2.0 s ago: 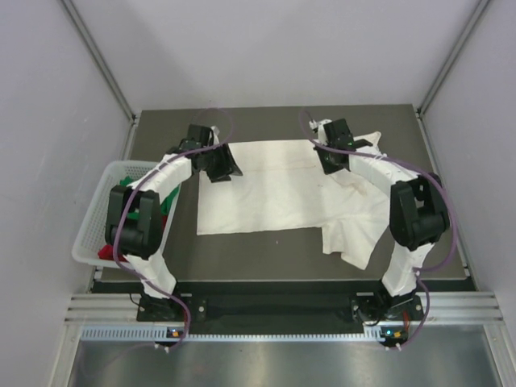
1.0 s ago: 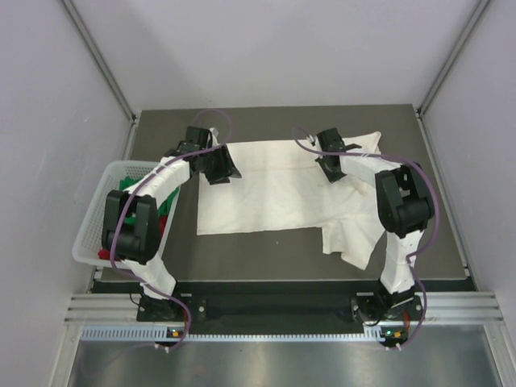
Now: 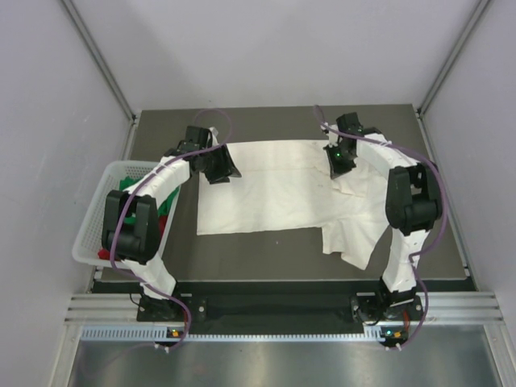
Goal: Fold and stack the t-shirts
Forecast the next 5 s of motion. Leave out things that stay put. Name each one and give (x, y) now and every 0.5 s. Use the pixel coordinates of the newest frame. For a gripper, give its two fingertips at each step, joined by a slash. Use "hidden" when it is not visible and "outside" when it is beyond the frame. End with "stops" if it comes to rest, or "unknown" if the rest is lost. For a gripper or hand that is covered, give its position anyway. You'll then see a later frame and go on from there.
robot's left gripper: (230, 180)/(240, 175) (231, 180)/(240, 175) (230, 180)/(240, 175) (229, 180)/(239, 175) (225, 179)/(235, 173) (225, 179)/(235, 173) (227, 182)/(236, 177) (227, 182)/(236, 177) (227, 180)/(236, 175) (229, 167)/(238, 161) (228, 162)/(237, 157)
robot's right gripper: (332, 177)/(333, 177) (336, 173)/(336, 173) (347, 176)/(353, 177) (315, 169)/(319, 167) (325, 179)/(329, 175) (337, 176)/(337, 176) (335, 176)/(335, 176) (331, 176)/(331, 176) (326, 183)/(328, 183) (336, 163)/(345, 162) (370, 156)/(380, 161)

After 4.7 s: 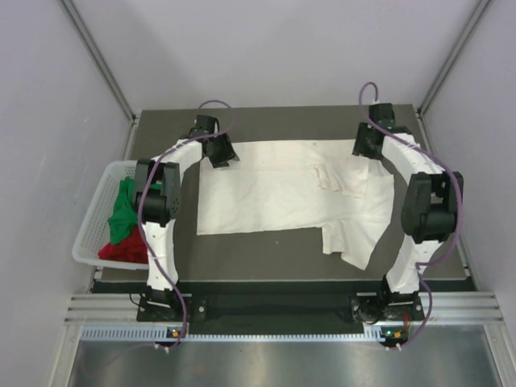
robot's left gripper: (229, 164)/(238, 159) (227, 160)/(236, 155) (224, 159)/(233, 154) (225, 159)/(234, 153) (243, 165)/(252, 161) (313, 184)/(320, 182) (323, 184)/(330, 182) (324, 182)/(324, 182) (321, 183)/(321, 183) (322, 178)/(322, 178) (319, 181)/(319, 181)
robot's right gripper: (357, 154)/(369, 157) (366, 157)/(374, 162) (381, 161)/(381, 161) (385, 156)/(392, 162) (366, 165)/(374, 170) (365, 183)/(372, 187) (366, 188)/(372, 192) (366, 187)/(371, 190) (365, 193)/(365, 193) (364, 189)/(364, 189) (364, 193)/(364, 194)

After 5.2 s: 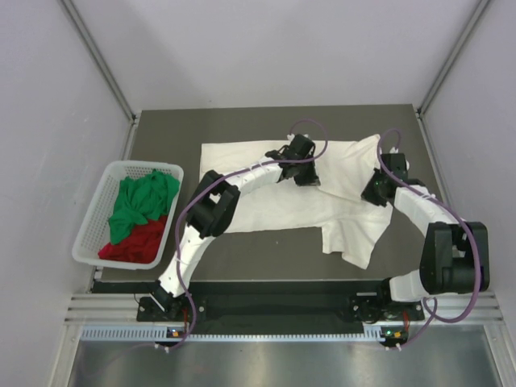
robot's left gripper: (318, 183)/(318, 183) (312, 186)/(318, 184) (259, 160)/(266, 157) (242, 155)/(249, 151) (242, 152)/(248, 148) (243, 146)/(251, 141) (225, 150)/(235, 147) (225, 193)/(236, 191) (224, 198)/(235, 195) (218, 198)/(231, 195) (214, 205)/(223, 196)
robot's right gripper: (364, 198)/(365, 198) (362, 194)/(371, 198) (369, 156)/(378, 160) (372, 140)/(380, 143) (388, 139)/(388, 139) (386, 131)/(391, 137) (399, 144)/(410, 157) (378, 230)/(389, 242) (367, 257)/(375, 268) (378, 251)/(378, 251) (388, 230)/(388, 231)

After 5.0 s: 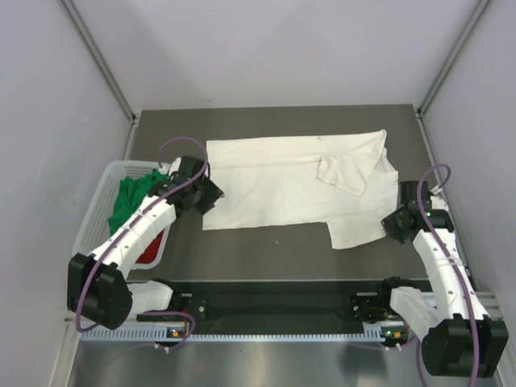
white t-shirt: (304, 184) (304, 184) (304, 184) (304, 184) (304, 184) (304, 183) (301, 175) (301, 168) stops
robot's left gripper: (214, 205)/(222, 196) (207, 233)/(209, 225) (207, 237)/(209, 228) (208, 233)/(210, 225) (209, 233)/(210, 225) (210, 224)/(210, 224) (214, 194)/(214, 194) (207, 179)/(207, 179) (210, 178)/(210, 178) stops
robot's right gripper: (388, 230)/(388, 230) (379, 222)/(379, 222) (378, 220)/(378, 220) (379, 220)/(379, 220) (381, 220)/(381, 220) (385, 214)/(385, 214) (384, 175)/(384, 175) (381, 147)/(381, 147) (374, 147)/(375, 147) (380, 136)/(380, 136) (378, 142)/(378, 142)

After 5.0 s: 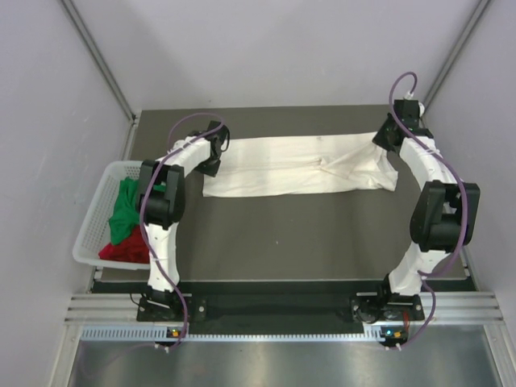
robot's left gripper: (210, 174)/(210, 174) (210, 173)/(210, 173) (210, 172)/(210, 172) (210, 172)/(210, 172) (210, 171)/(210, 171) (209, 171)/(209, 171) (210, 170)/(210, 170) (205, 160)/(211, 149) (233, 180)/(242, 174) (232, 182)/(241, 176) (223, 181)/(232, 176)
robot's right gripper: (378, 142)/(378, 142) (380, 142)/(380, 142) (378, 145)/(378, 145) (377, 140)/(377, 141) (377, 142)/(377, 142) (379, 145)/(379, 145) (377, 144)/(377, 145) (381, 136)/(394, 146) (398, 176)/(408, 188) (390, 185)/(397, 195) (395, 191)/(395, 191)

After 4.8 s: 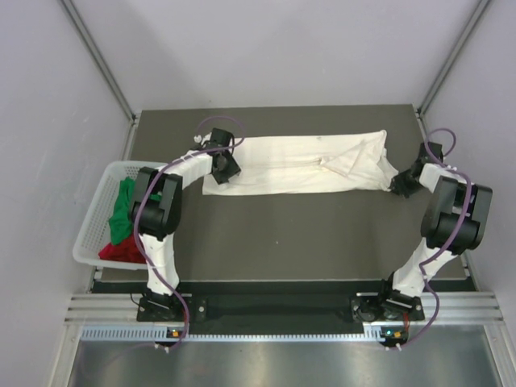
robot's left gripper: (227, 181)/(236, 175) (218, 184)/(227, 179) (222, 191)/(233, 187) (220, 189)/(231, 185) (219, 197)/(231, 194) (218, 196)/(226, 194) (219, 194)/(219, 194) (215, 194)/(218, 193) (216, 185)/(220, 183) (217, 185)/(222, 184) (218, 194)/(226, 191)
robot's right gripper: (392, 190)/(392, 191) (402, 193)/(402, 194) (406, 183)/(409, 186) (387, 186)/(389, 188) (398, 181)/(400, 182) (403, 156)/(409, 159) (365, 153)/(373, 158) (344, 173)/(354, 180) (342, 173)/(347, 177) (337, 164)/(337, 164) (321, 142)/(327, 146)

